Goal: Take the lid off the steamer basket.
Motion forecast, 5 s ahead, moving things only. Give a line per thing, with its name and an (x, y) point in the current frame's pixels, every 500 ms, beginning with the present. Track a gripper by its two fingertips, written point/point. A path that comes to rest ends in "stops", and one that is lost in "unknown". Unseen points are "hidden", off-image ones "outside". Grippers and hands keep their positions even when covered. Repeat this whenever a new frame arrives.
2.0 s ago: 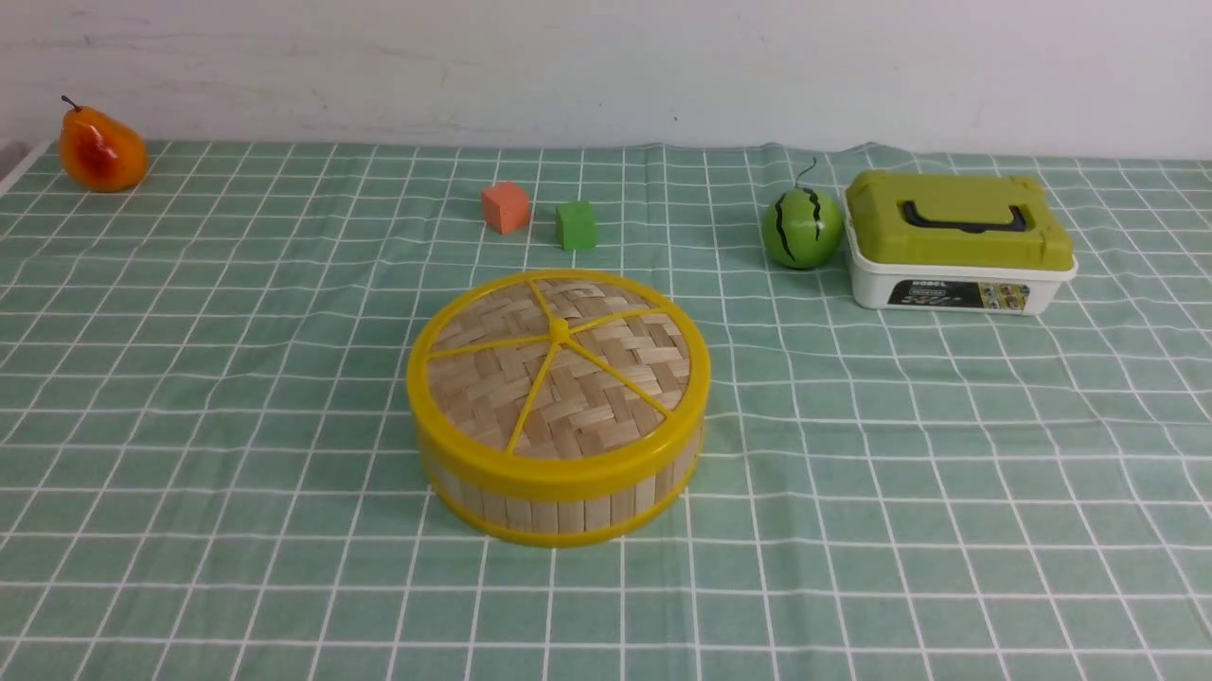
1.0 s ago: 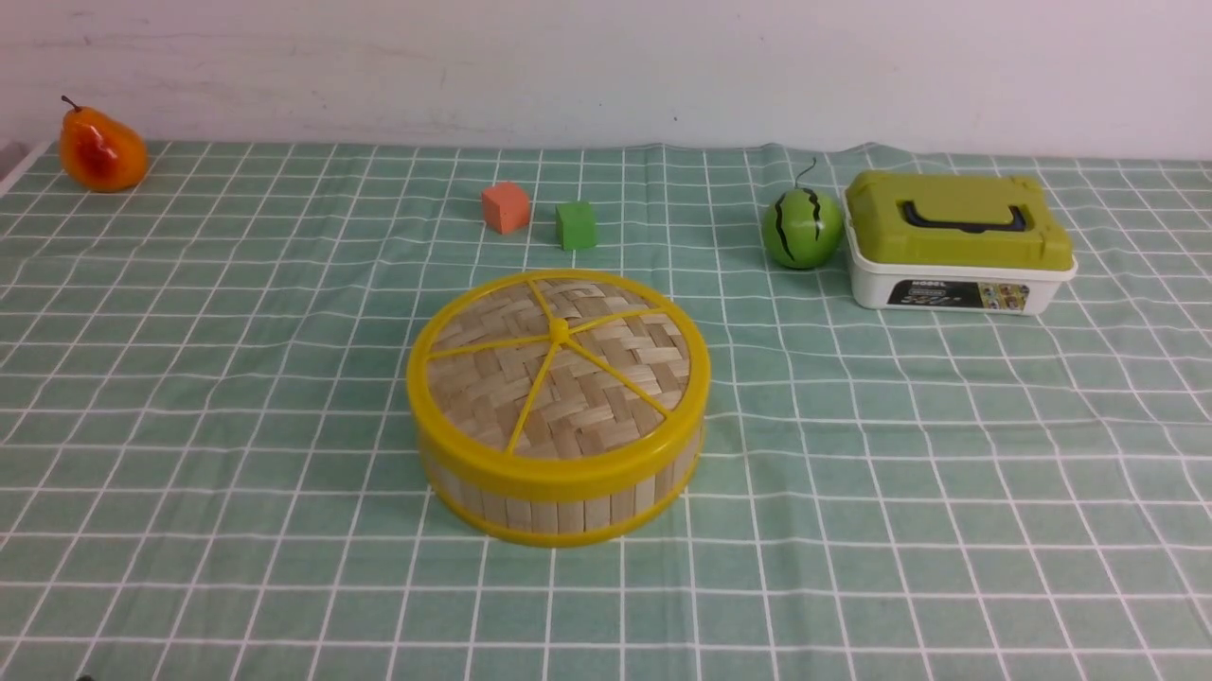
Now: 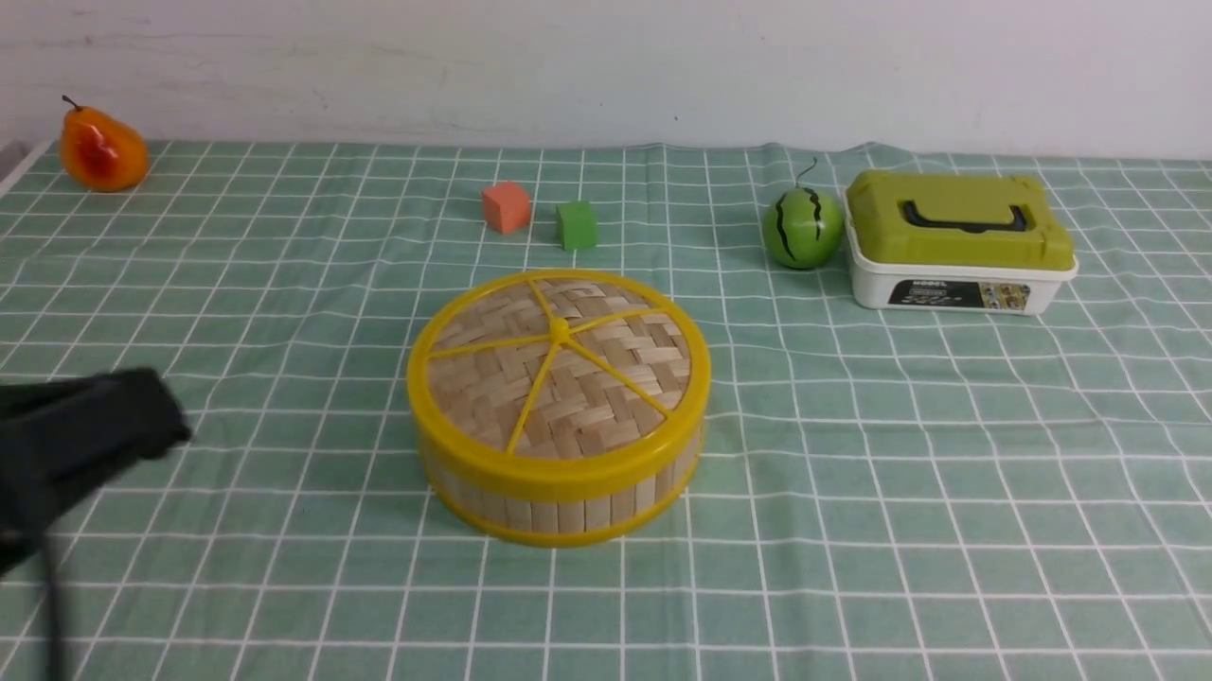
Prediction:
yellow-rimmed woven steamer lid: (559, 375) (559, 375) (559, 375) (559, 375) (559, 375) (559, 375) (559, 375) (559, 375) (559, 375) (546, 256) (350, 148)
robot's left gripper: (142, 393)/(142, 393) (359, 384)/(359, 384) (593, 289)/(593, 289) (545, 332)/(585, 338) (540, 333)/(574, 339) (545, 329)/(577, 334) (545, 333)/(578, 338) (545, 333)/(576, 338) (550, 334)/(568, 337) (541, 244)/(559, 246) (336, 18)/(361, 18)

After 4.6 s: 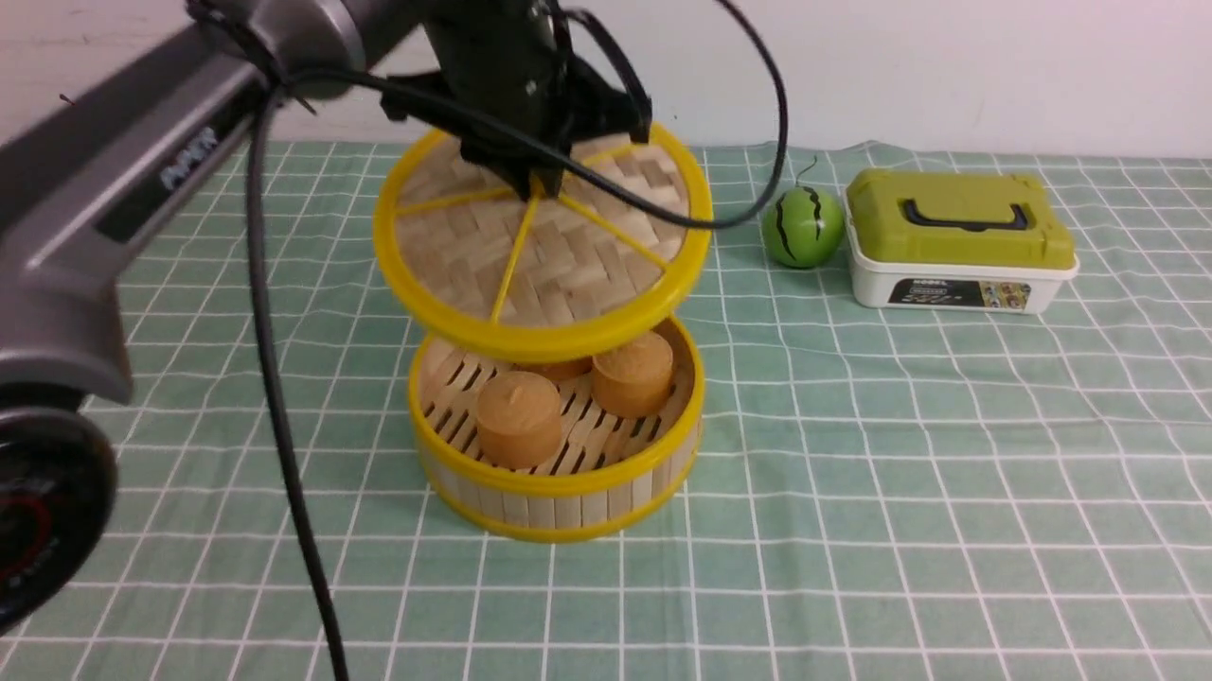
yellow-rimmed woven steamer lid: (543, 227) (301, 129) (208, 537) (232, 540) (246, 541) stops
robot's left gripper: (530, 175)/(550, 176) (266, 70)/(291, 70) (201, 467)/(224, 467) (212, 476)/(261, 474) (194, 444)/(232, 445) (47, 468)/(47, 468) (14, 626)/(14, 626) outside outside outside outside

